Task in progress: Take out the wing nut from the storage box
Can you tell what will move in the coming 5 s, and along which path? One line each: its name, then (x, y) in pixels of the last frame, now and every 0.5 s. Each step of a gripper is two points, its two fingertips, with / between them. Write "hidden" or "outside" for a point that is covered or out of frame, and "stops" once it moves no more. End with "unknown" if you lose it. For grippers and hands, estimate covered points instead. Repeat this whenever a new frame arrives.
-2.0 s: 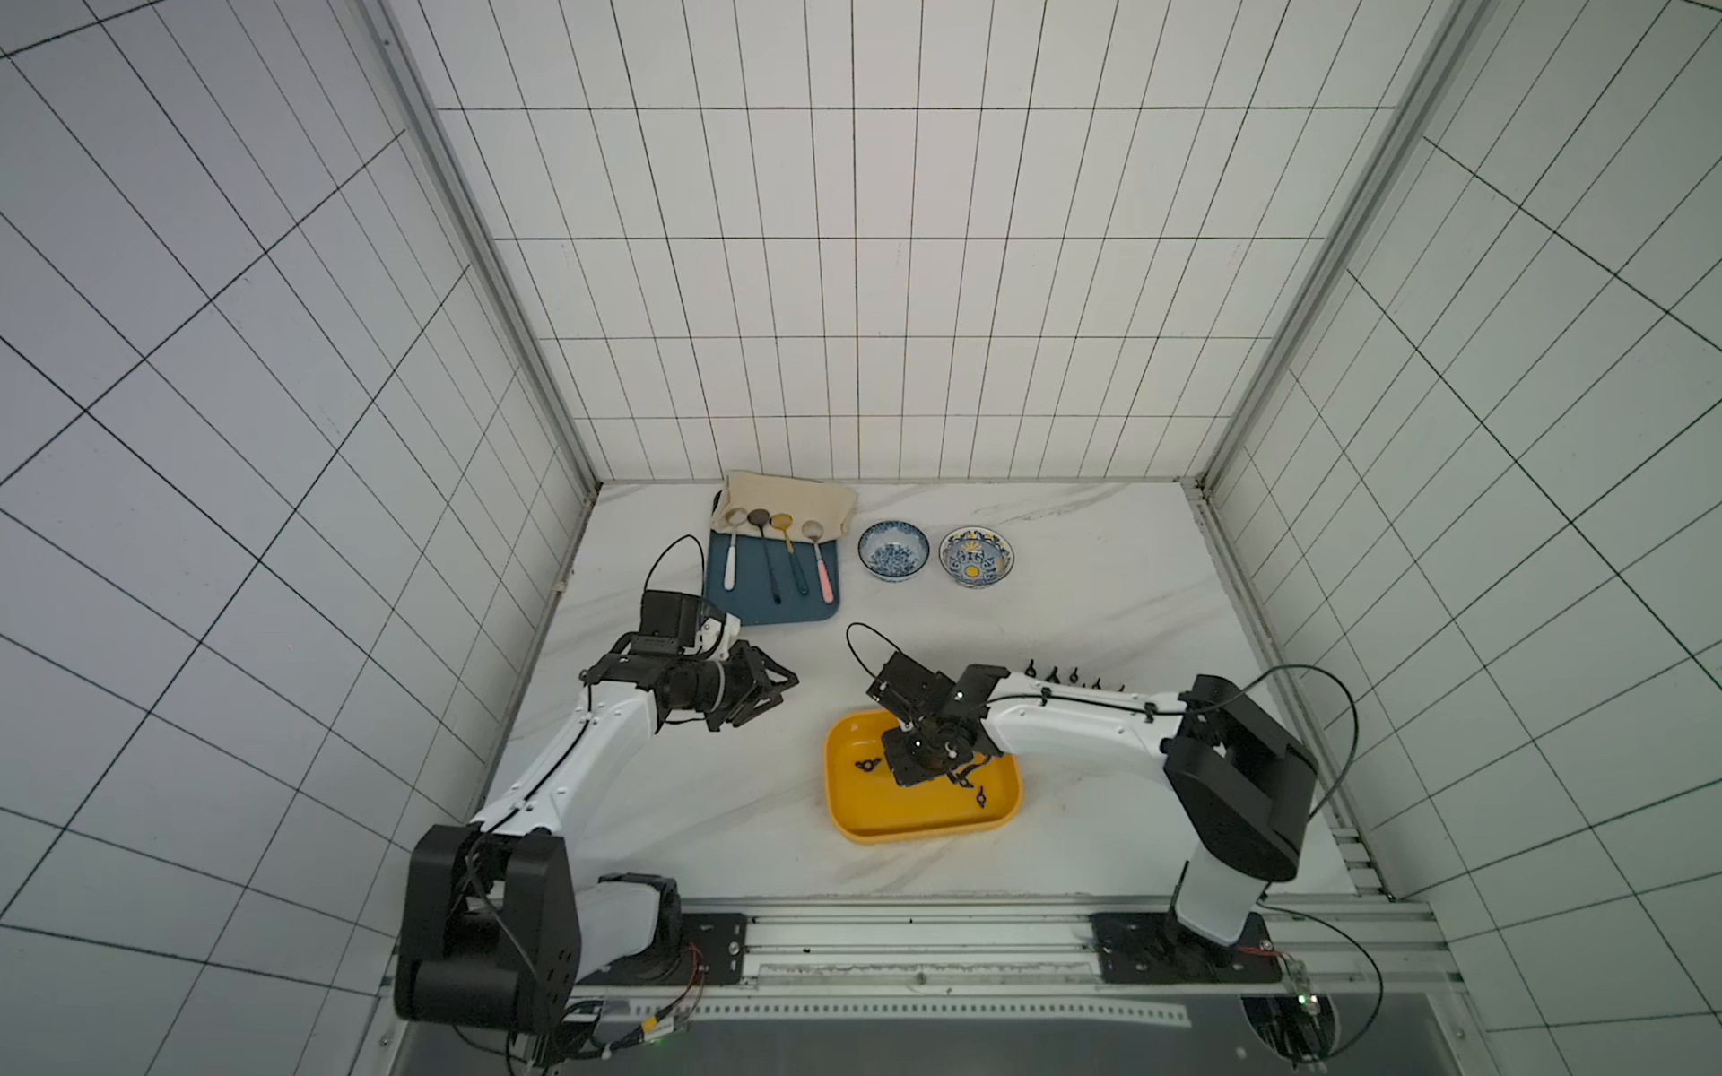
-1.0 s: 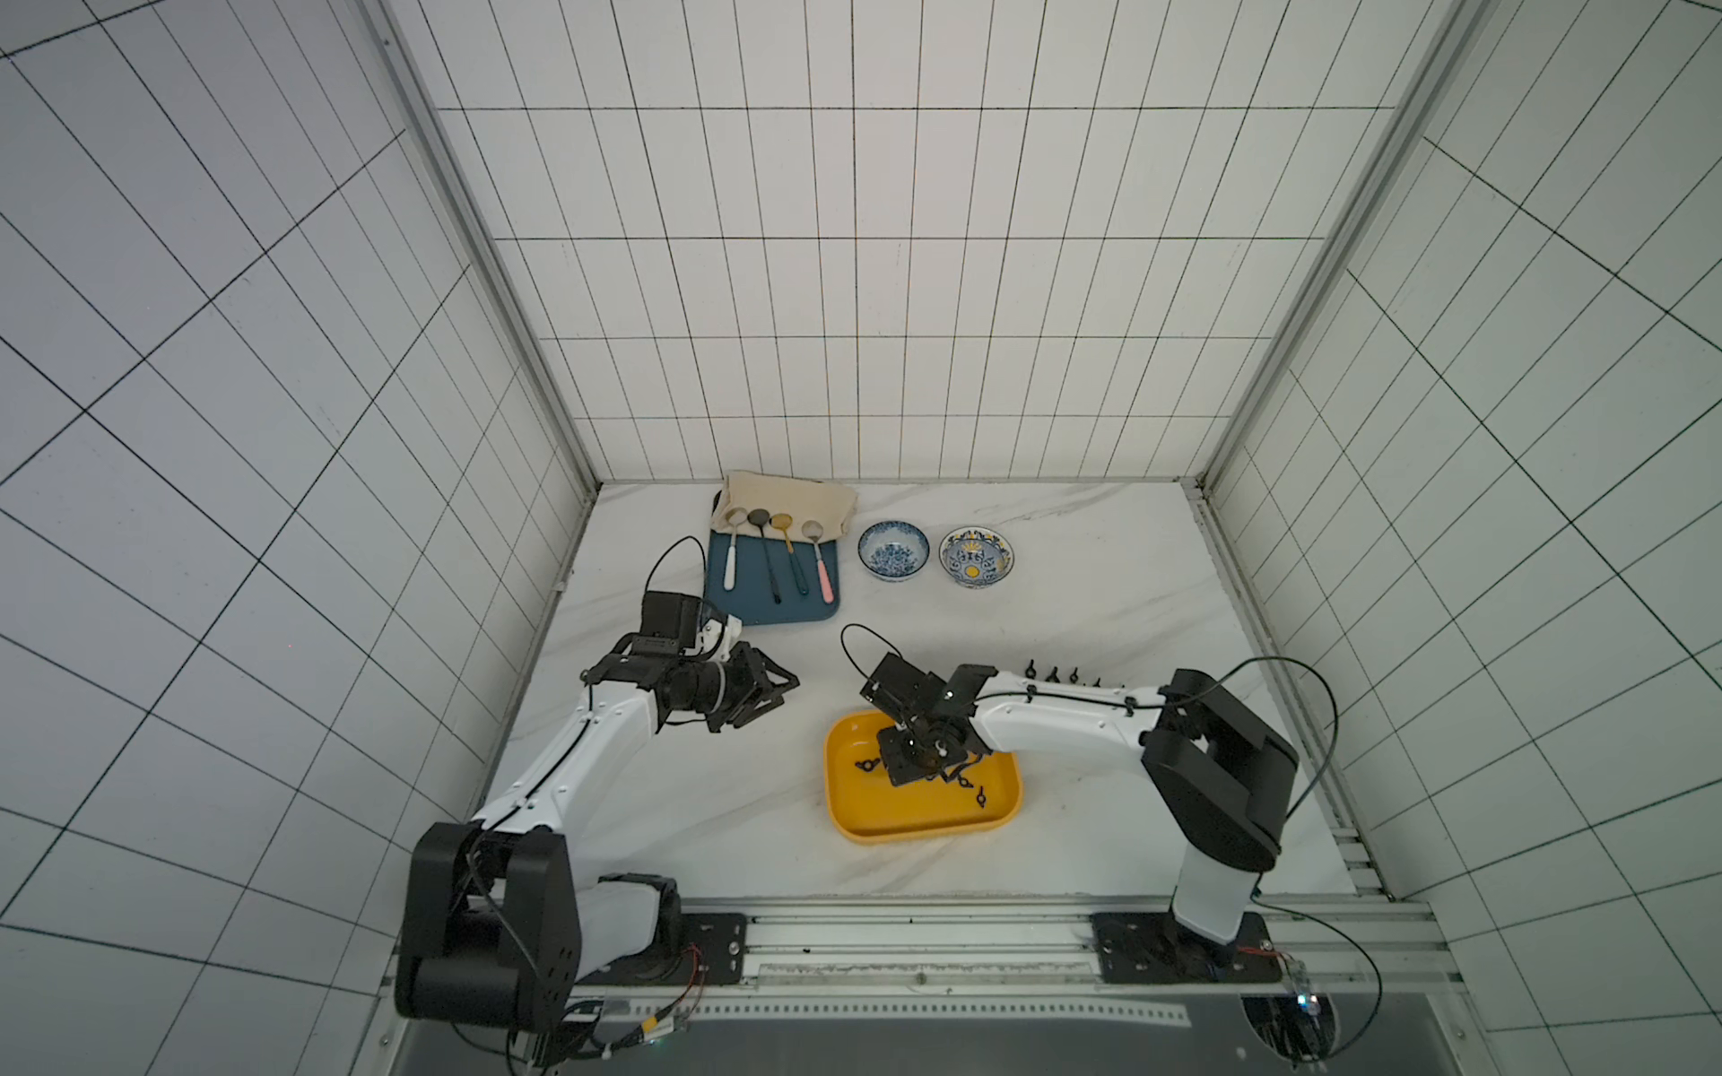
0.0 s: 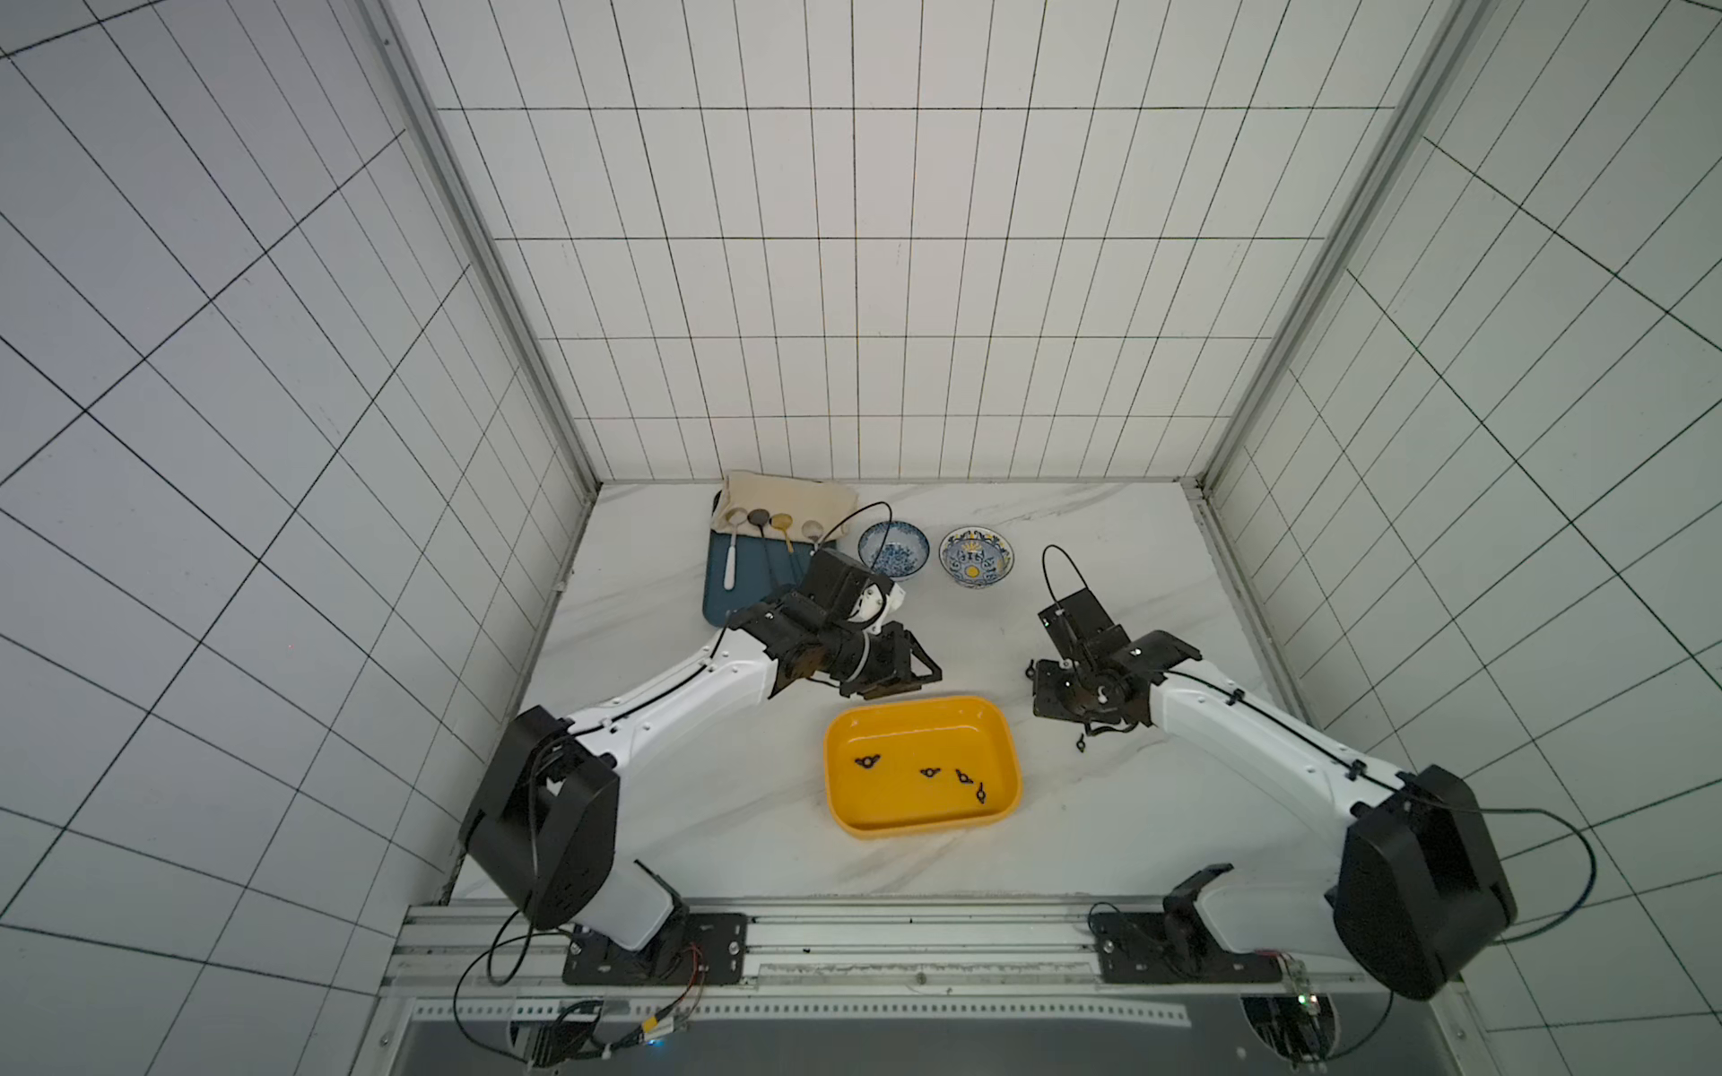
robot's left gripper: (922, 684)/(941, 676) (955, 700)/(973, 692) (958, 701)/(976, 693) (958, 706)/(977, 699) (951, 701)/(970, 694) (879, 655)/(895, 644) (821, 665)/(837, 652) (794, 680)/(808, 664) stops
robot's right gripper: (1051, 701)/(1052, 701) (1055, 725)/(1056, 725) (1062, 731)/(1063, 731) (1061, 730)/(1069, 732) (1070, 721)/(1083, 724) (1072, 707)/(1087, 710) (1019, 688)/(1034, 689) (908, 716)/(922, 712) (858, 739)/(872, 731) (922, 766)/(941, 754) (919, 781)/(937, 764)

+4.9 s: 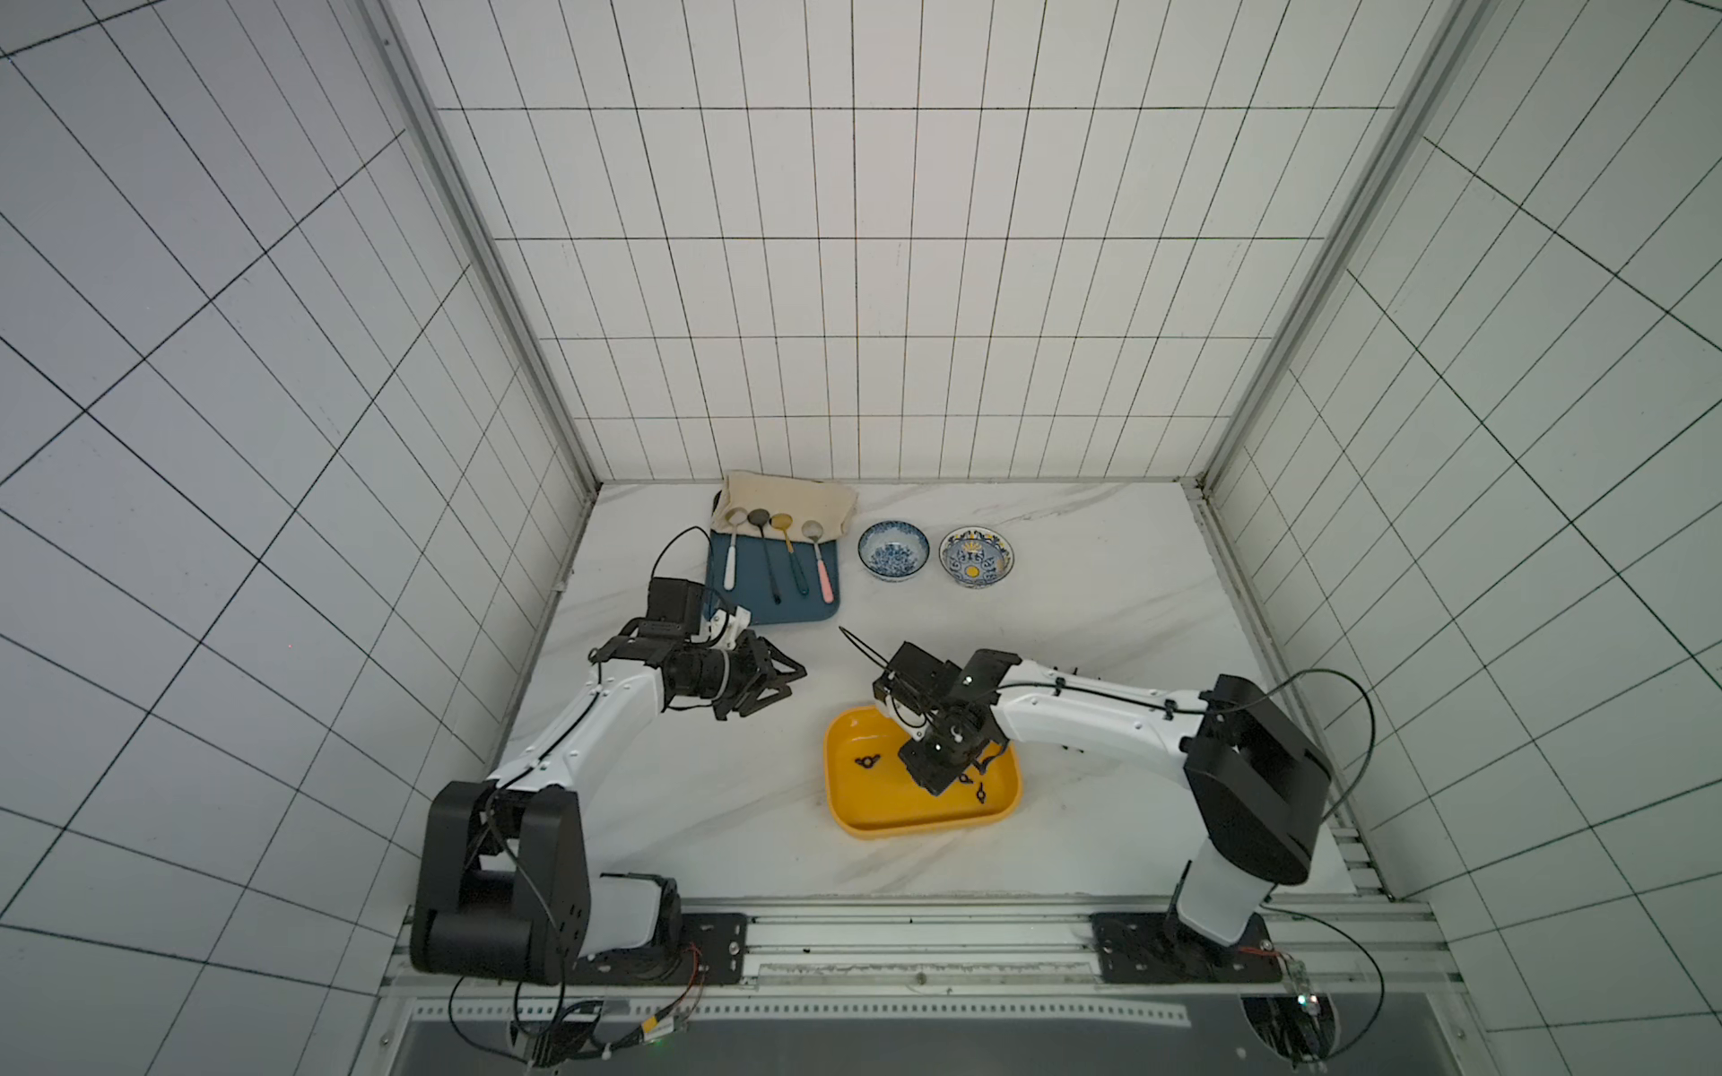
black wing nut: hidden hidden hidden hidden (931, 769) hidden hidden hidden hidden hidden (1049, 732)
robot's left gripper: (791, 689)/(805, 673) (791, 690)/(805, 674) (791, 691)/(805, 675) (791, 691)/(805, 674) (791, 690)/(805, 674) (793, 691)/(807, 675) (796, 695)/(809, 679) (807, 698)/(823, 684) (899, 685)/(918, 676) (985, 711)/(1005, 705) (988, 713)/(1009, 707)
robot's right gripper: (918, 781)/(935, 765) (916, 782)/(933, 764) (917, 778)/(929, 765) (917, 752)/(925, 746) (917, 747)/(930, 740) (916, 758)/(931, 750) (917, 766)/(927, 760) (932, 749)/(933, 748) (1020, 685)/(1021, 685) (1052, 724)/(1052, 724) (1050, 725)/(1051, 725)

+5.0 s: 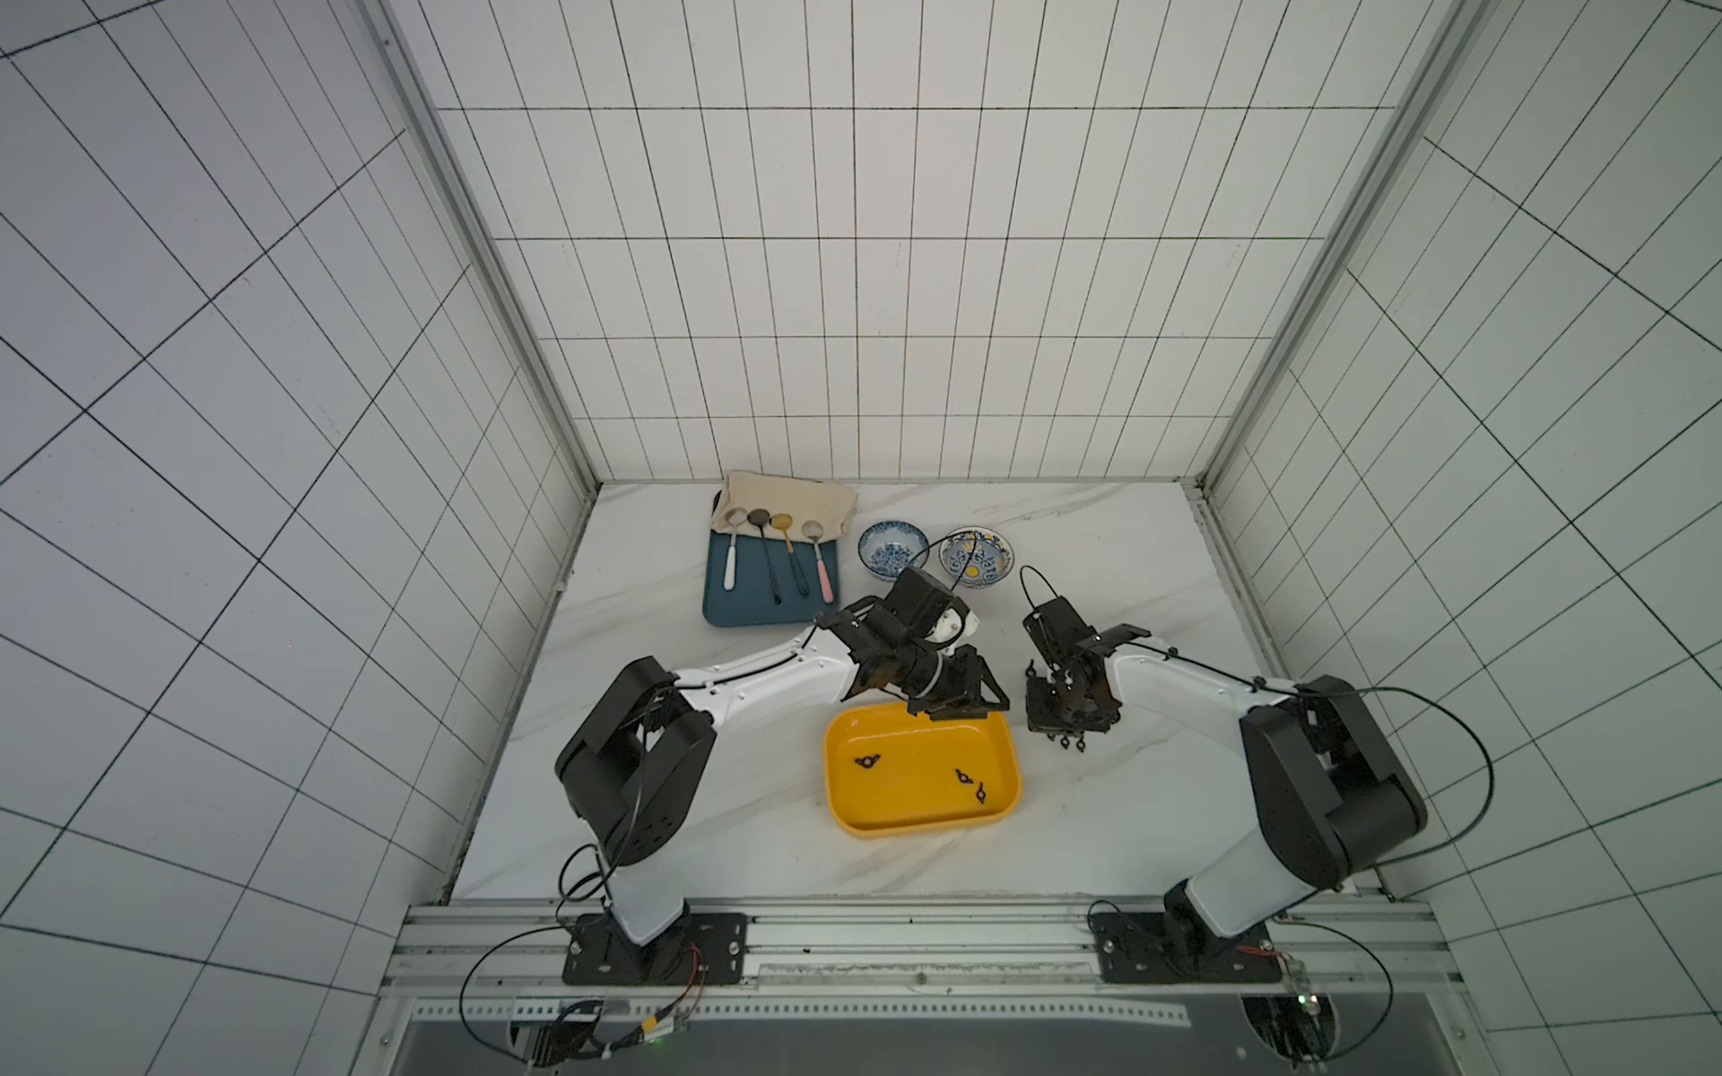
robot's left gripper: (988, 713)/(1009, 707) (986, 710)/(1006, 704) (802, 667)/(815, 650) (775, 695)/(788, 676) (776, 699)/(789, 680) (776, 698)/(790, 681) (776, 700)/(790, 682) (777, 701)/(790, 684) (798, 705)/(813, 689) (870, 681)/(888, 671) (928, 713)/(948, 706)
robot's right gripper: (1050, 725)/(1051, 725) (1049, 717)/(1062, 718) (926, 721)/(942, 712) (858, 764)/(874, 745) (861, 763)/(876, 744) (859, 772)/(873, 753) (870, 778)/(882, 762) (876, 766)/(876, 765) (900, 732)/(901, 731) (1098, 709)/(1100, 709) (1111, 762)/(1113, 763)

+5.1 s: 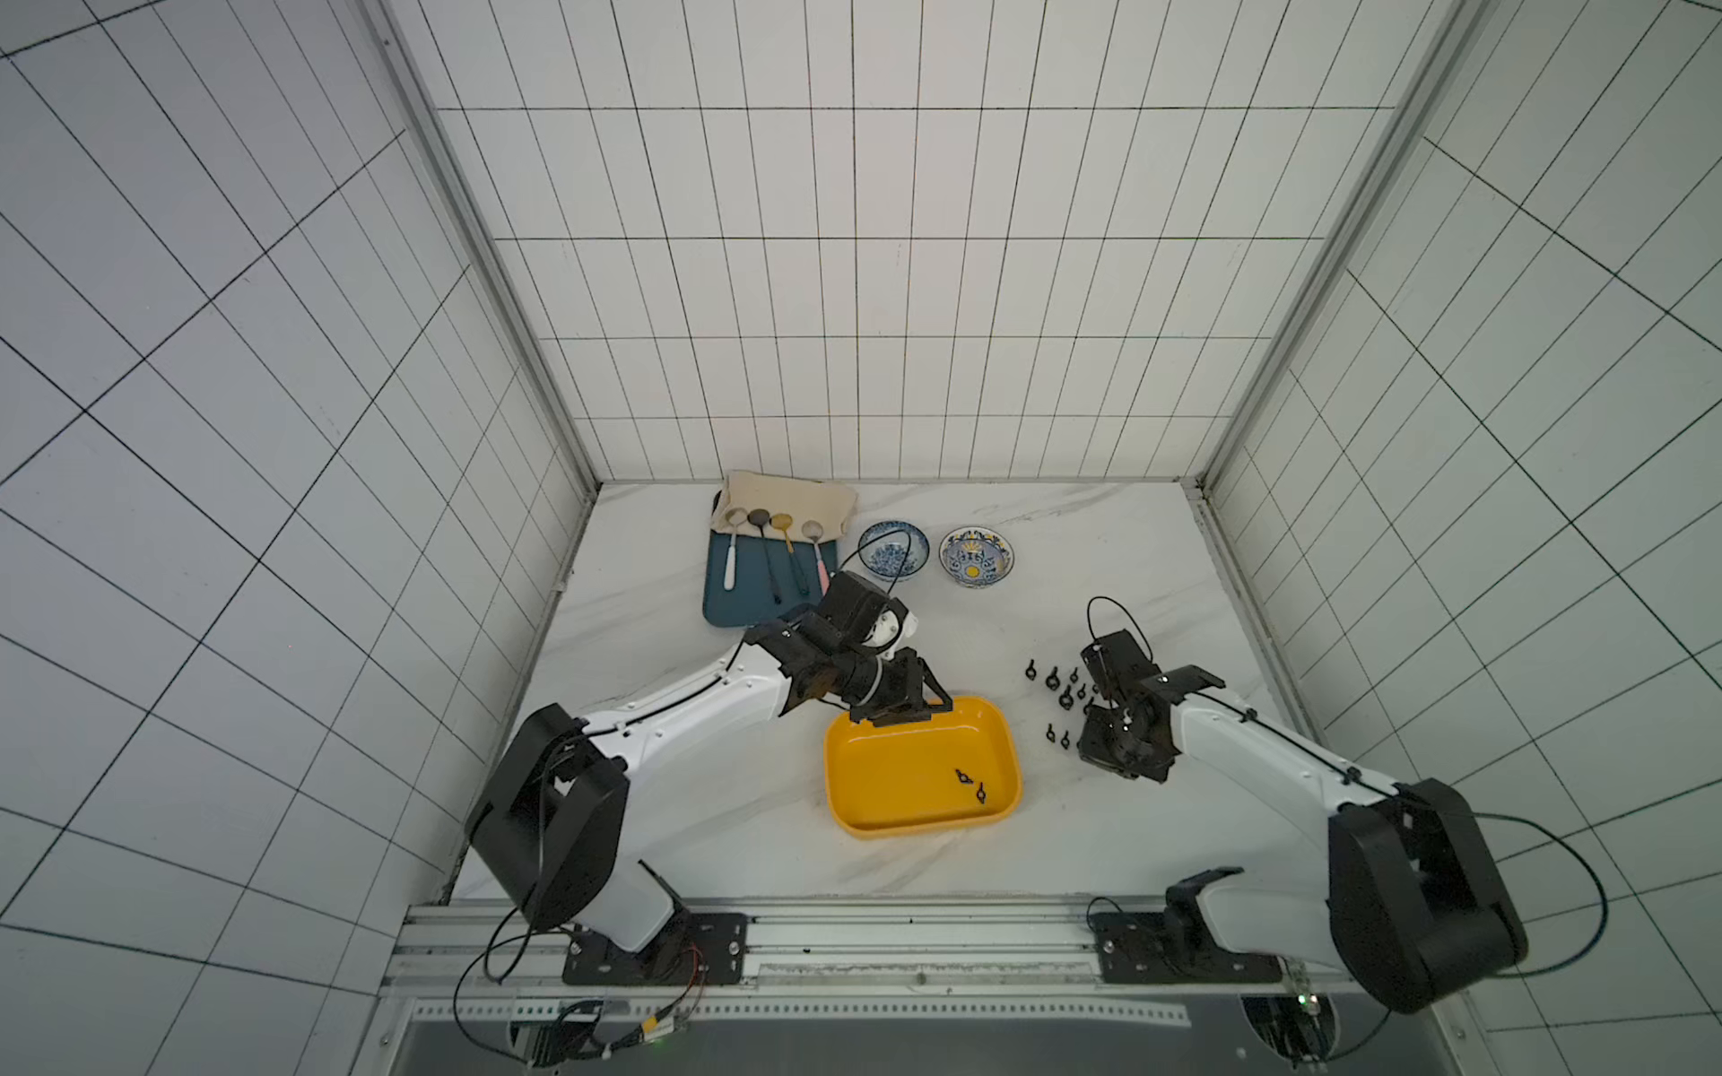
robot's left gripper: (931, 713)/(951, 706) (933, 709)/(953, 702) (934, 710)/(953, 703) (933, 710)/(953, 703) (930, 710)/(950, 703) (875, 676)/(893, 666) (851, 672)/(868, 661) (820, 678)/(834, 668) (782, 724)/(782, 724) (743, 701)/(743, 701) (738, 696)/(738, 696)
robot's right gripper: (1109, 761)/(1110, 762) (1103, 758)/(1105, 758) (1098, 759)/(1105, 761) (1099, 754)/(1113, 759) (1122, 714)/(1140, 720) (1123, 703)/(1140, 709) (1116, 699)/(1133, 704) (1107, 702)/(1108, 703) (975, 720)/(976, 720) (864, 838)/(864, 837) (854, 836)/(854, 836)

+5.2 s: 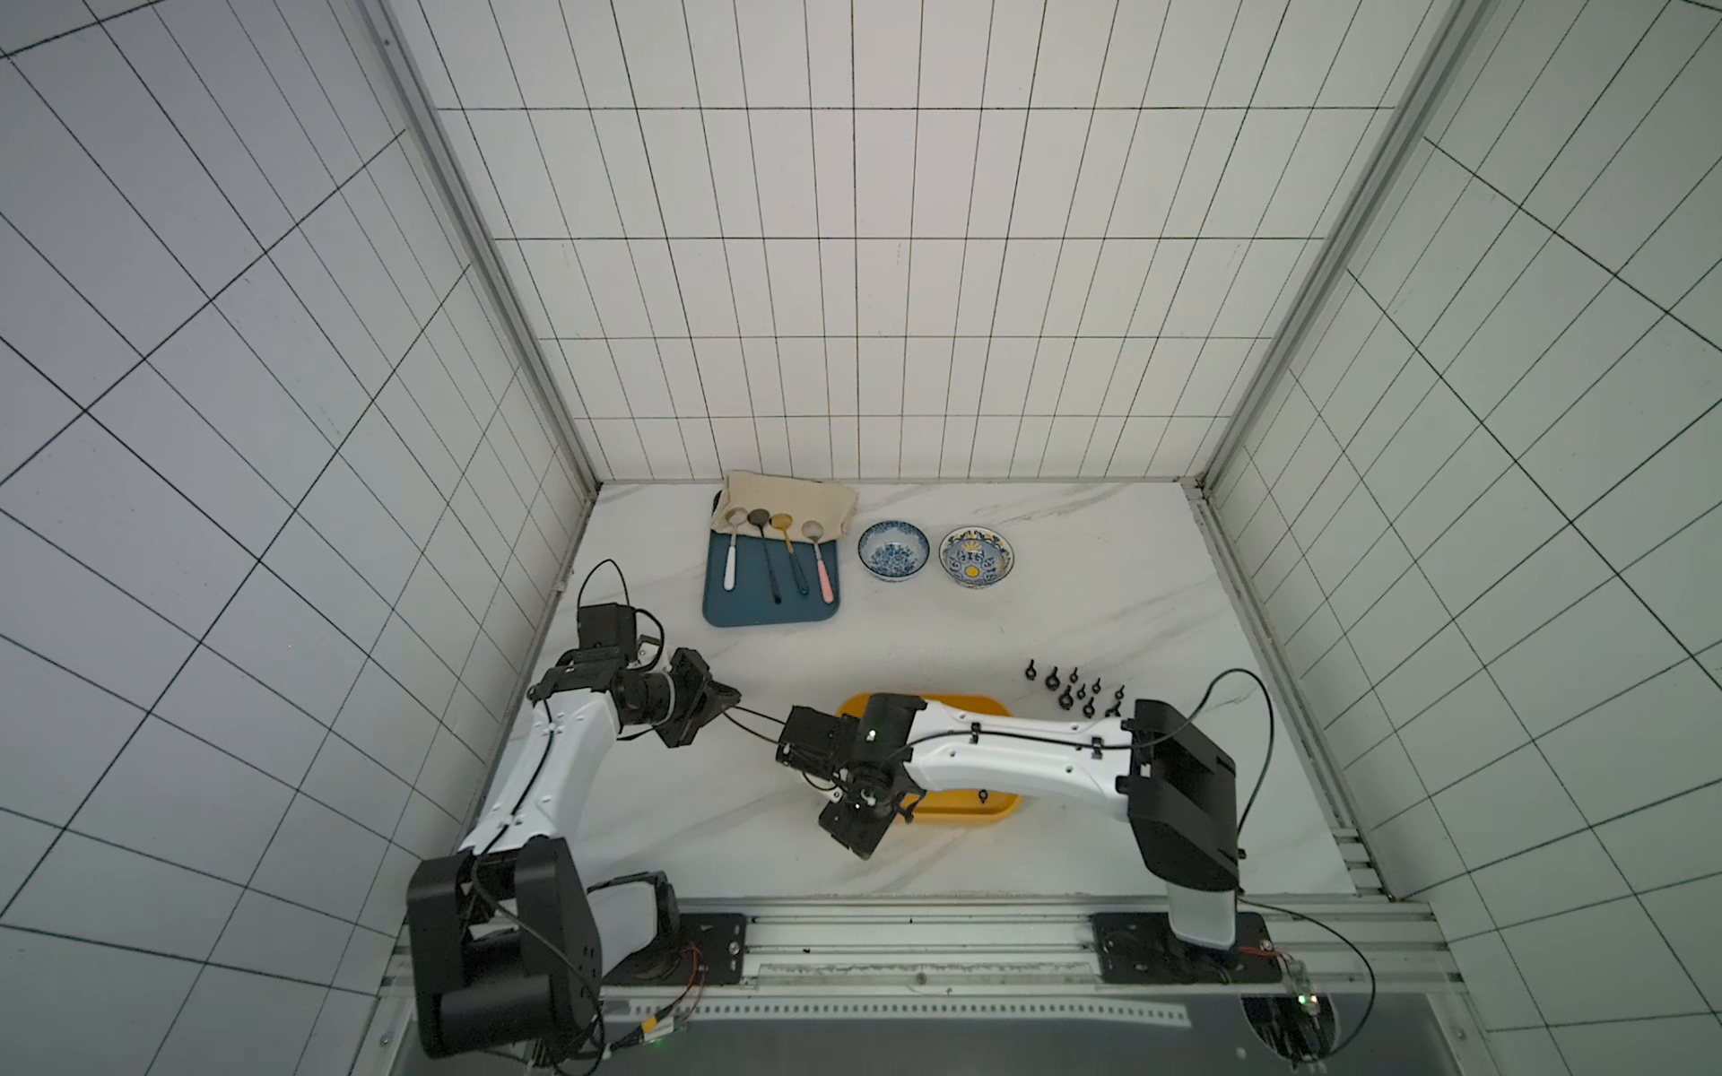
yellow storage box: (931, 759) (939, 740) (936, 734) (930, 737) (921, 739) (902, 737) (890, 733) (858, 724) (832, 713) stops
black wing nut: hidden (971, 767) (971, 767) (962, 773) (948, 780) (912, 788) (878, 785) (831, 767) (797, 747) stops
black wing nut: (982, 791) (979, 788) (979, 788) (969, 796) (950, 804) (901, 811) (859, 799) (808, 771) (774, 739) stops
robot's left gripper: (738, 695)/(738, 695) (738, 696)/(738, 696) (776, 721)/(776, 721) (819, 749)/(819, 749) (826, 744)/(826, 744) (834, 718)/(834, 718) (835, 692)/(835, 692) (763, 696)/(763, 696) (733, 718)/(733, 718) (733, 734)/(733, 734) (734, 744)/(734, 744)
robot's right gripper: (859, 825)/(859, 825) (856, 749)/(856, 749) (1008, 665)/(1009, 665) (1022, 703)/(1023, 703) (1010, 739)/(1010, 739) (985, 771)/(986, 771) (961, 793)/(961, 793) (905, 822)/(906, 822) (829, 767)/(829, 767) (889, 651)/(889, 650) (860, 633)/(860, 633)

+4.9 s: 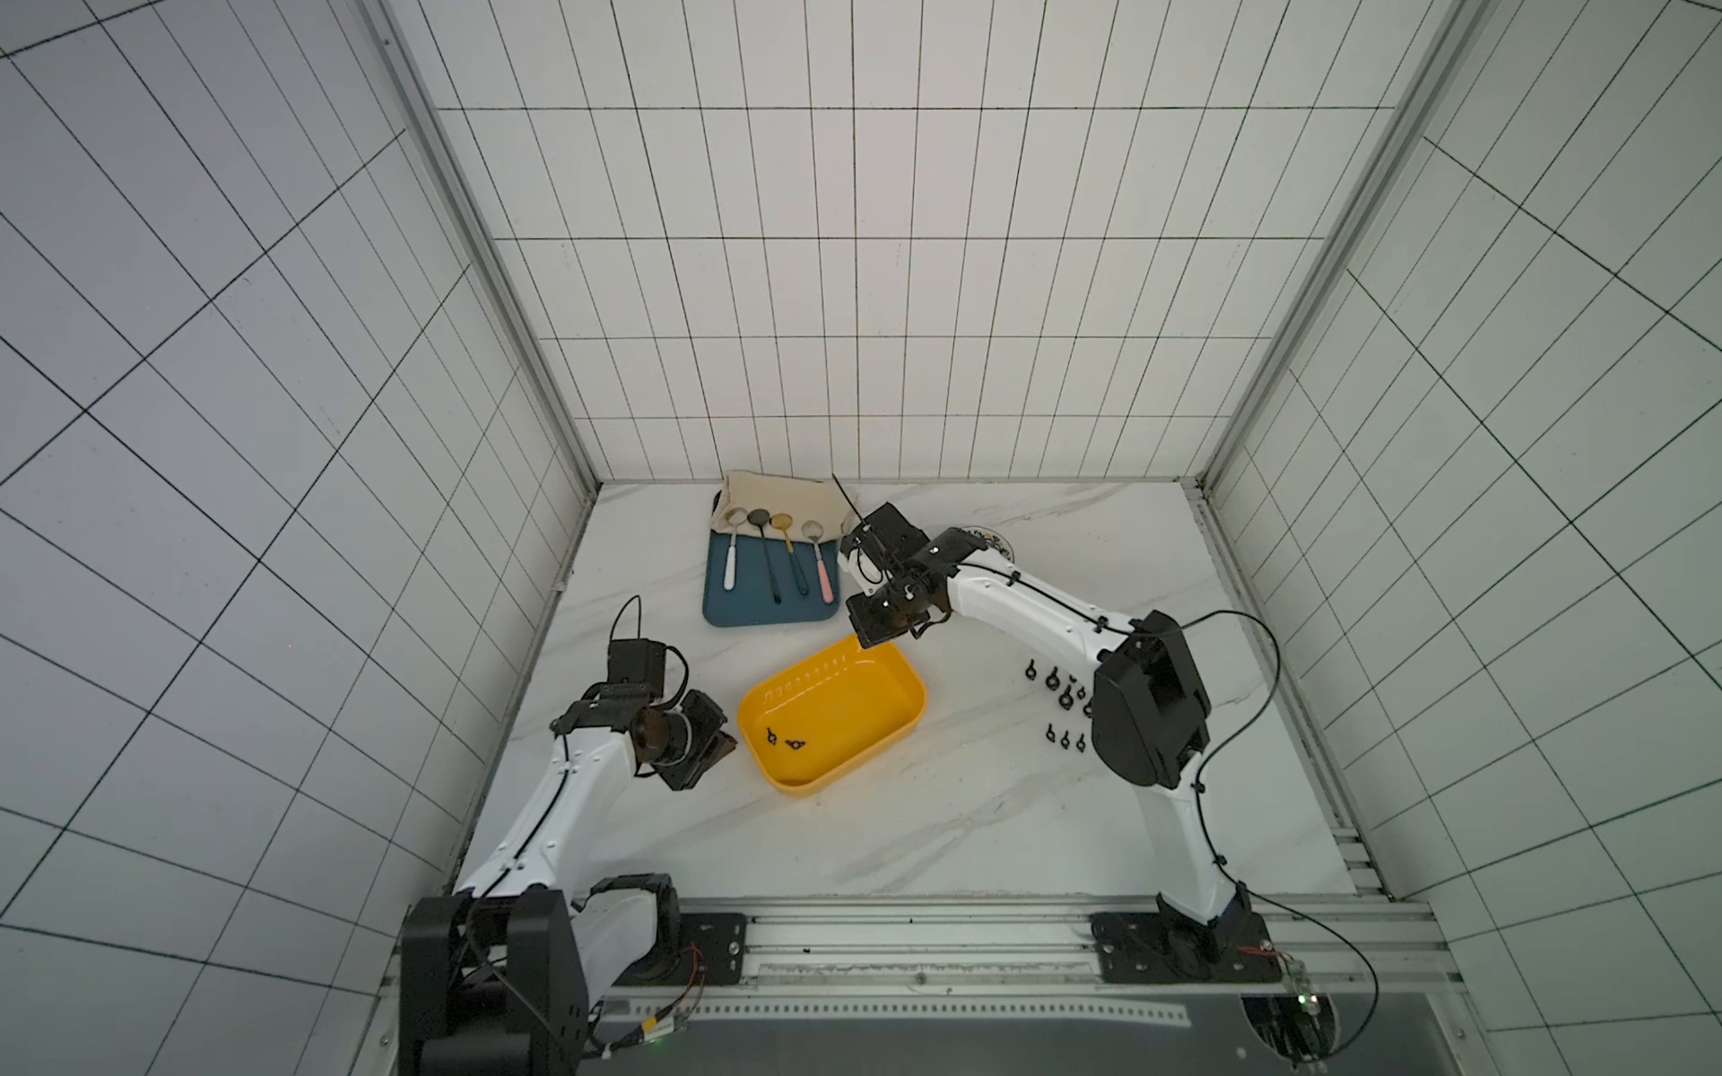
yellow storage box: (834, 713) (834, 713) (834, 714) (840, 722) (861, 739) (873, 750) (874, 753) (878, 753) (893, 753) (907, 753) (912, 753)
black wing nut: (794, 745) (794, 745) (794, 745) (796, 745) (812, 742) (824, 741) (826, 742) (829, 740) (846, 727) (866, 719) hidden
black wing nut: (772, 737) (772, 737) (772, 737) (777, 733) (800, 725) (817, 721) (821, 721) (826, 718) (850, 703) (873, 697) hidden
robot's left gripper: (733, 743)/(733, 743) (735, 753)/(735, 753) (739, 756)/(739, 756) (754, 750)/(754, 750) (773, 722)/(773, 722) (805, 686)/(805, 686) (741, 699)/(741, 699) (771, 811)/(771, 811) (810, 735)/(810, 735) (825, 705)/(825, 705) (765, 705)/(783, 688)
robot's right gripper: (861, 632)/(862, 632) (855, 625)/(855, 625) (851, 625)/(852, 625) (877, 639)/(878, 639) (915, 677)/(915, 677) (944, 703)/(944, 703) (951, 702)/(951, 702) (944, 705)/(944, 705) (964, 732)/(964, 732) (979, 712)/(982, 711) (884, 716)/(899, 711)

